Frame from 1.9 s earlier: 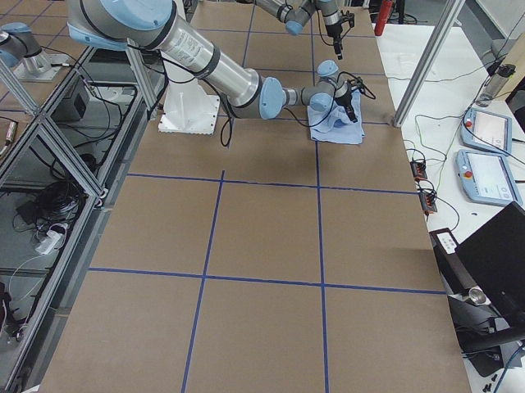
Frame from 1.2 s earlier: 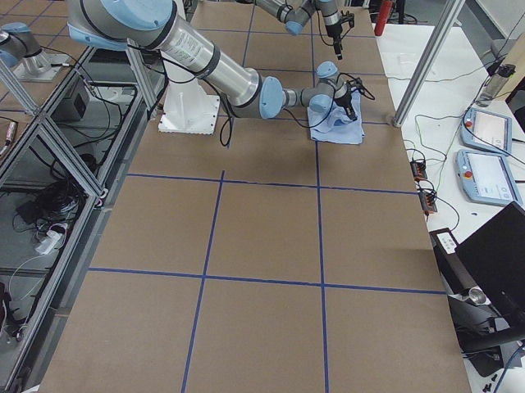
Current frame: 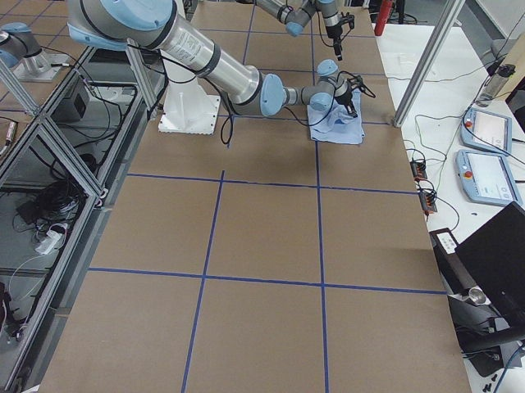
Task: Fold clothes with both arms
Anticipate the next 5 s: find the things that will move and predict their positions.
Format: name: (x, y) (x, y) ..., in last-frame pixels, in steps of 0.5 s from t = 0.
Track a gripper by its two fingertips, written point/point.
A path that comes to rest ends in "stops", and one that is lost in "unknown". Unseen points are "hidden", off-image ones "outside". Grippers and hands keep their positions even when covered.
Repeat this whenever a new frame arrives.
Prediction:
robot's right gripper: (355, 113)/(356, 117) (354, 109)/(357, 117) (346, 108)/(350, 120) (333, 118)/(336, 131) (326, 126)/(329, 138) (322, 128)/(324, 141) (319, 128)/(320, 140) (318, 134)/(318, 137) (316, 136)/(316, 136) (313, 129)/(313, 138) (310, 130)/(310, 143)

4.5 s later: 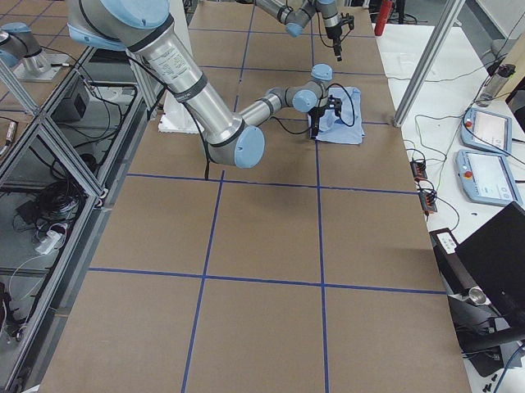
light blue folded shirt: (336, 115) (336, 115) (336, 115) (336, 115) (324, 127) (312, 138) (305, 144) (301, 149) stops
robot's right gripper: (313, 129)/(313, 138) (310, 130)/(310, 143) (310, 133)/(310, 141) (310, 137)/(310, 137) (305, 136)/(305, 136) (282, 147)/(282, 147) (268, 160)/(268, 163) (284, 139)/(284, 153) (308, 133)/(310, 147) (320, 140)/(322, 153) (321, 147)/(323, 155)

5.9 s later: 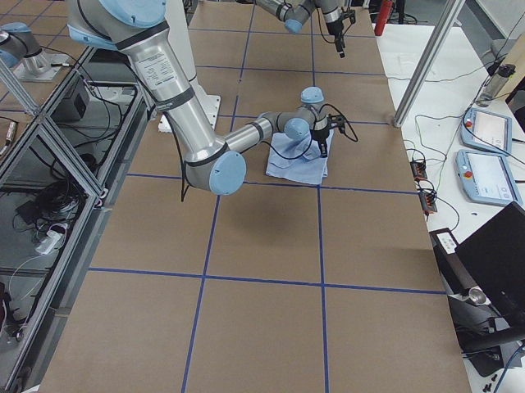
robot's left gripper: (343, 50)/(342, 58) (343, 50)/(342, 58) (343, 50)/(342, 58) (343, 50)/(342, 58) (343, 50)/(343, 58) (343, 50)/(343, 58) (343, 50)/(343, 58) (343, 50)/(343, 58) (346, 39)/(345, 48) (337, 16)/(335, 25) outside/(314, 3)
robot's right gripper: (326, 157)/(326, 157) (328, 148)/(328, 151) (324, 146)/(325, 154) (322, 149)/(323, 155) (322, 152)/(322, 152) (329, 154)/(329, 154) (337, 157)/(337, 157) (341, 154)/(342, 158) (349, 154)/(353, 168) (341, 188)/(350, 208) (311, 221)/(319, 247)

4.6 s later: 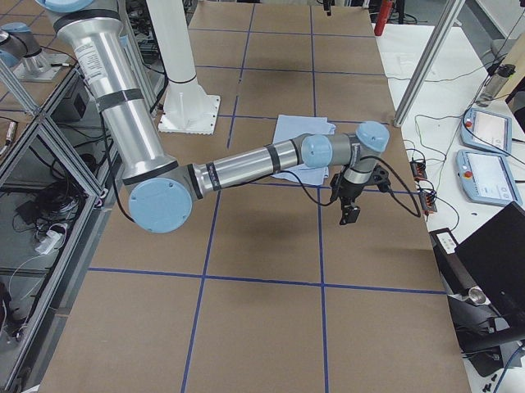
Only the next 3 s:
robot's left gripper: (333, 8)/(329, 17) outside outside outside outside stops
robot's right gripper: (334, 201)/(343, 222) (303, 226)/(310, 253) (294, 229)/(301, 256) (293, 233)/(297, 260) (292, 234)/(295, 261) (291, 238)/(293, 266) (291, 239)/(293, 268)

